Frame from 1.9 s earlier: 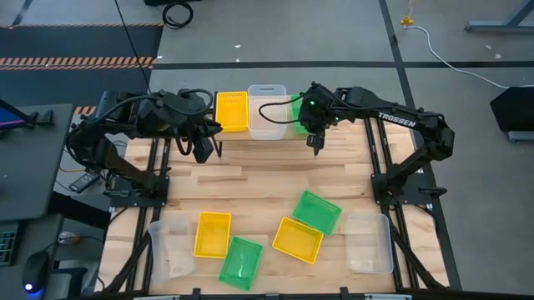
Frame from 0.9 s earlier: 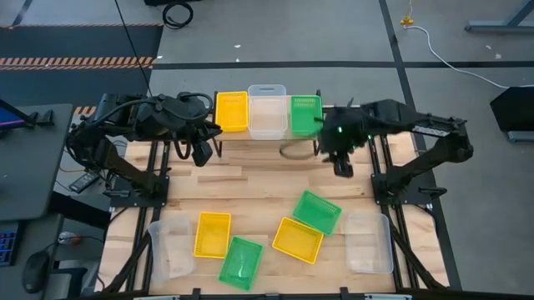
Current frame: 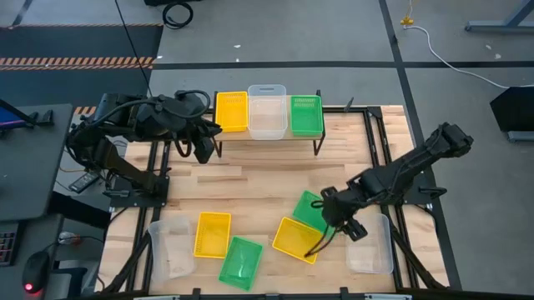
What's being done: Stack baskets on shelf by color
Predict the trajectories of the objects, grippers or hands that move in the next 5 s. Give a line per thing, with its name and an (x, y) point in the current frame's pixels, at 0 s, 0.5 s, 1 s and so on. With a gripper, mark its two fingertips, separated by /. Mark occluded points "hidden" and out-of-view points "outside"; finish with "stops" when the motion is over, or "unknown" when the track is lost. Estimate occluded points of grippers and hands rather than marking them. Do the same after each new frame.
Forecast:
green plastic basket: (317, 212) (317, 212) (320, 207) (311, 189) (305, 123) (310, 97) (311, 104) (311, 108) (309, 112) stops
robot's left gripper: (221, 128)/(222, 130) (231, 135)/(233, 138) (237, 136)/(239, 139) (237, 136)/(239, 139) (242, 135)/(244, 138) (243, 136)/(245, 139) (243, 138)/(245, 141) (244, 139)/(245, 142) (244, 139)/(246, 142) (245, 151)/(246, 154) (225, 195)/(225, 201)
robot's right gripper: (337, 233)/(328, 219) (338, 232)/(329, 220) (333, 222)/(332, 221) (325, 206)/(325, 205) (310, 146)/(310, 146) (312, 123)/(312, 123) (312, 130)/(312, 129) (313, 127)/(313, 124) (308, 124)/(309, 116) (306, 137)/(308, 129) (307, 175)/(307, 167)

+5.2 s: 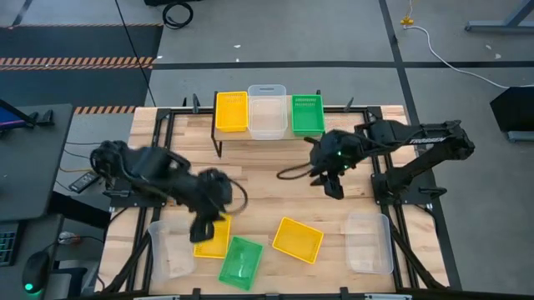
yellow plastic basket: (213, 235) (213, 235) (213, 235) (215, 223) (215, 223) (216, 222) (220, 212) (235, 168) (235, 109) (233, 102) (231, 97)
robot's left gripper: (224, 215)/(223, 223) (215, 248)/(214, 263) (212, 256)/(210, 269) (211, 250)/(209, 262) (214, 240)/(212, 252) (210, 238)/(207, 250) (218, 236)/(218, 237) (234, 189)/(234, 190) (232, 128)/(232, 129) (225, 111)/(225, 112) (228, 113)/(228, 114)
robot's right gripper: (311, 186)/(311, 178) (319, 202)/(317, 193) (324, 212)/(324, 204) (348, 225)/(349, 217) (369, 246)/(368, 236) (376, 253)/(376, 243) (374, 250)/(374, 241) (370, 238)/(370, 229) stops

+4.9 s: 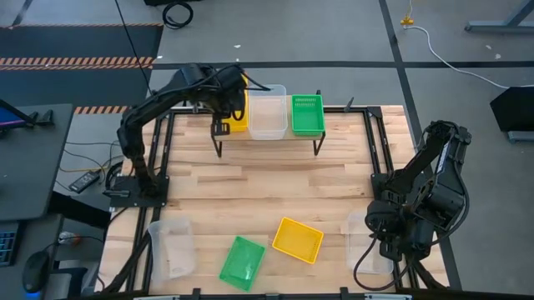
yellow plastic basket: (231, 97) (231, 100) (231, 103) (231, 104) (230, 104) (229, 104) (229, 107) (230, 109) stops

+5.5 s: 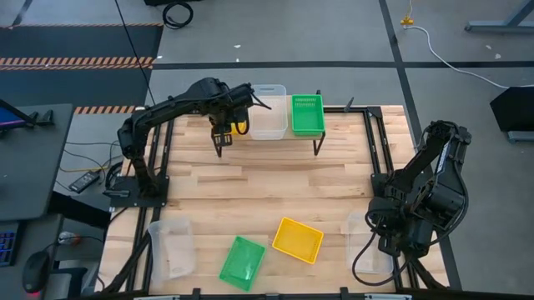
robot's left gripper: (224, 124)/(224, 130) (227, 129)/(228, 134) (225, 125)/(225, 131) (223, 124)/(224, 130) (232, 134)/(234, 140) (246, 149)/(248, 154) (243, 158)/(245, 162) (243, 158)/(245, 162) (243, 160)/(245, 164) stops
robot's right gripper: (372, 231)/(374, 222) (374, 233)/(375, 224) (377, 247)/(379, 238) (375, 279)/(378, 267) (377, 289)/(378, 276) (378, 284)/(376, 275) (378, 275)/(378, 275) (362, 249)/(362, 249) (354, 236)/(354, 233) (372, 265)/(370, 248) (374, 282)/(372, 265)

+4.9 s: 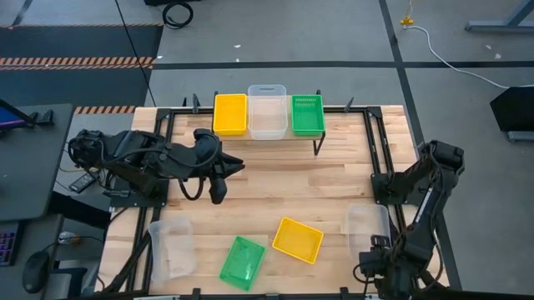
clear plastic basket: (369, 233) (368, 231) (368, 229) (368, 226) (345, 198) (301, 145) (282, 108) (274, 91) (273, 94) (274, 99) (274, 104)
robot's left gripper: (244, 162)/(245, 166) (245, 173)/(246, 177) (248, 176)/(249, 180) (248, 176)/(249, 179) (248, 175)/(249, 179) (248, 174)/(249, 177) (250, 173)/(251, 176) (254, 172)/(255, 175) stops
robot's right gripper: (374, 282)/(372, 265) (376, 280)/(374, 263) (374, 270)/(373, 254) (376, 256)/(376, 255) (361, 229)/(361, 229) (314, 180)/(314, 179) (286, 132)/(286, 132) (286, 128)/(286, 127) (285, 131)/(285, 130) (286, 127)/(286, 124) (281, 125)/(282, 117)

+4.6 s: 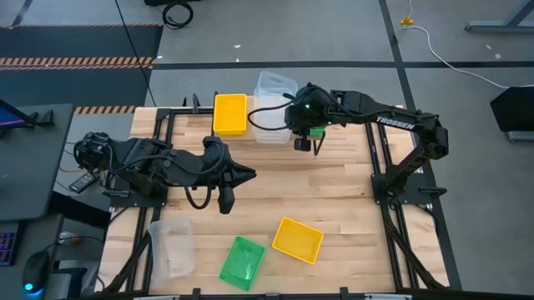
robot's left gripper: (256, 172)/(256, 174) (256, 172)/(256, 174) (256, 170)/(256, 173) (255, 170)/(256, 172) (256, 170)/(256, 172) (256, 170)/(256, 172) (256, 170)/(256, 172) (256, 170)/(256, 172) (256, 170)/(256, 172) (246, 193)/(247, 196) (194, 224)/(195, 230)
robot's right gripper: (286, 127)/(286, 123) (281, 125)/(281, 117) (279, 130)/(280, 122) (283, 136)/(284, 128) (282, 138)/(283, 128) (280, 135)/(280, 134) (279, 130)/(279, 129) (278, 131)/(278, 129) (277, 126)/(277, 121) (272, 133)/(272, 127) (292, 177)/(291, 171)

